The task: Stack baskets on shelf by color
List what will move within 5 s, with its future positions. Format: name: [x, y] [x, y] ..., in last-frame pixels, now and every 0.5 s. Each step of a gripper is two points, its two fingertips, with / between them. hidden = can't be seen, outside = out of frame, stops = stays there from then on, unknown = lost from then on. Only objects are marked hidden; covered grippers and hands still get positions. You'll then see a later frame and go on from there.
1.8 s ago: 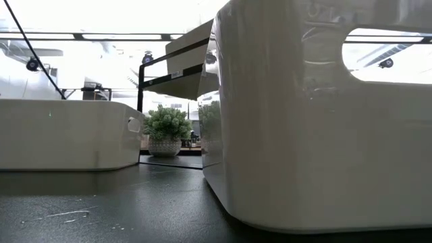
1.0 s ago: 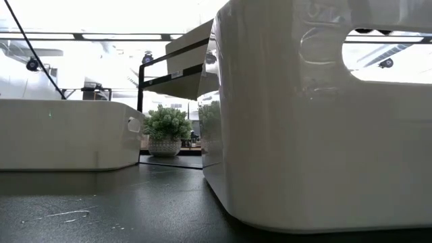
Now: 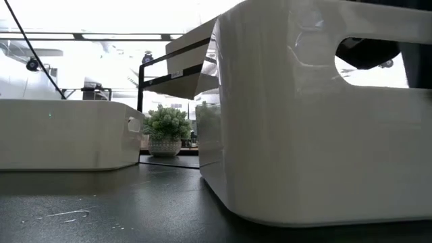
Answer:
white plastic bin: [323, 112] [288, 44] [267, 3] hidden [227, 0] [223, 4] [222, 14] [222, 22] [221, 25] [222, 27] [224, 29]
right gripper: [422, 101]/[368, 70] outside outside outside outside outside outside [265, 4]/[262, 2] [267, 9]/[263, 7] [267, 10]/[263, 8] [269, 12]/[263, 10]

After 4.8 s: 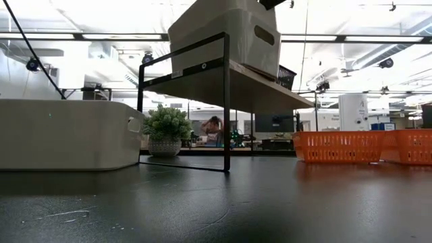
white plastic bin: [223, 28] [224, 31] [225, 33] [225, 36] [223, 37] [222, 37] [222, 37] [221, 38] stops
right gripper: [267, 10]/[263, 8] [271, 16]/[263, 13] [275, 21]/[263, 17] [279, 26]/[263, 22] [277, 24]/[262, 21] [294, 13]/[285, 10] [324, 37]/[319, 34] [351, 83]/[350, 81] [354, 104]/[364, 102] [357, 104]/[367, 103] [358, 122]/[364, 119]

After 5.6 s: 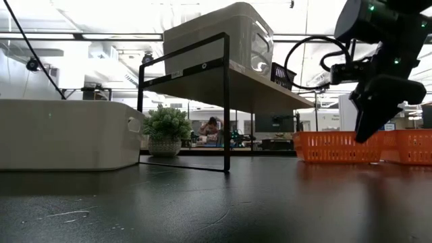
orange slotted basket: [339, 146] [342, 141] [351, 103] [330, 82] [310, 61] [289, 41] [286, 67] [282, 79] [278, 78] [278, 80] [281, 84]
right gripper: [360, 143]/[361, 140] [357, 136]/[358, 134] [371, 85]/[370, 83] [347, 67]/[346, 66] [324, 50]/[322, 48] [300, 32]/[298, 31] [292, 58]/[290, 57] [286, 71]/[284, 70] [282, 72]/[280, 71] [277, 69]/[275, 68] [275, 59]/[272, 59]

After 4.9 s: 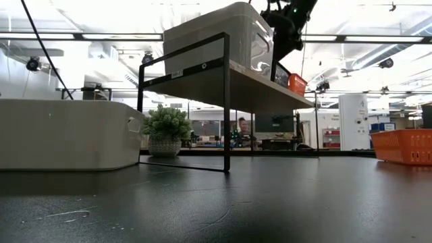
right gripper: [275, 65]/[272, 65] [274, 35]/[272, 34] outside outside [347, 21]/[354, 25] stops
left gripper: outside outside outside outside [83, 108]/[74, 103] [81, 116]/[71, 111] [78, 129]/[67, 124] [77, 138]/[66, 133] [79, 142]/[71, 138] [78, 146]/[73, 144] [84, 133]/[82, 132]

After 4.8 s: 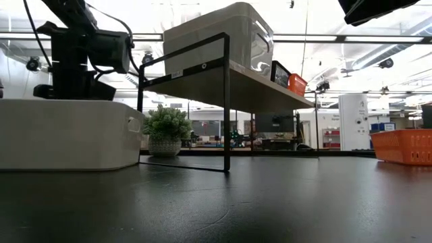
left gripper: [76, 148]/[74, 146] [96, 112]/[94, 111] [116, 76]/[113, 75] outside outside outside outside outside outside outside outside

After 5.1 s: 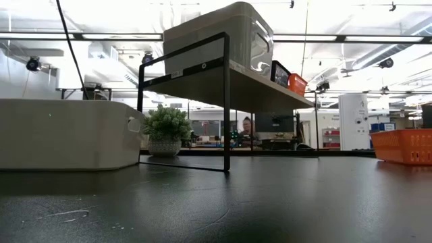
black slotted basket: hidden hidden hidden [269, 24] [265, 51] [265, 53] [263, 57] [263, 54] [260, 51] [261, 51] [261, 58]
right gripper: outside outside outside [271, 24]/[269, 22] [271, 53]/[269, 51] [271, 54]/[269, 52] [271, 61]/[269, 59] [270, 57]/[268, 55] [269, 52]/[266, 50] [269, 51]/[266, 49] [270, 59]/[267, 57]

